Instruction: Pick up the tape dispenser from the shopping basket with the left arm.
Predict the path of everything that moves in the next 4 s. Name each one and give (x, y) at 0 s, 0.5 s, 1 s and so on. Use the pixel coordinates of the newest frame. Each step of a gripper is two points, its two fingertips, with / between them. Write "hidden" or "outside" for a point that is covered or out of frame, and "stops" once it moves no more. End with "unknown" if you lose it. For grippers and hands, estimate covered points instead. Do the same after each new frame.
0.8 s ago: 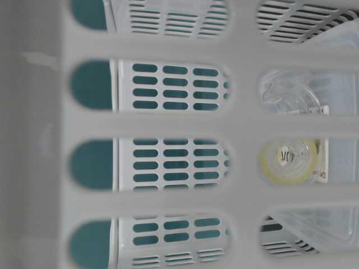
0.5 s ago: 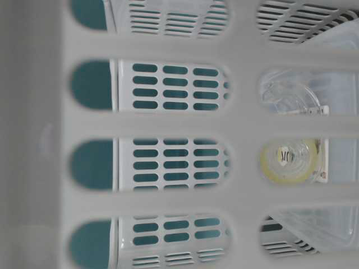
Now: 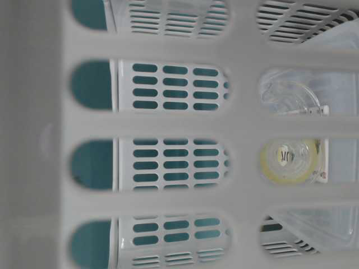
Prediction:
clear tape dispenser with yellow tape: (292, 133) (292, 133) (251, 127) (192, 119) hidden hidden (73, 125) (77, 127) (85, 130)
black and white gripper: (59, 205)/(80, 180) (214, 178)/(218, 161) (263, 155)/(256, 144) (199, 144)/(194, 138) outside outside (84, 147)/(82, 141) (89, 147)/(86, 142) (99, 150)/(95, 144)

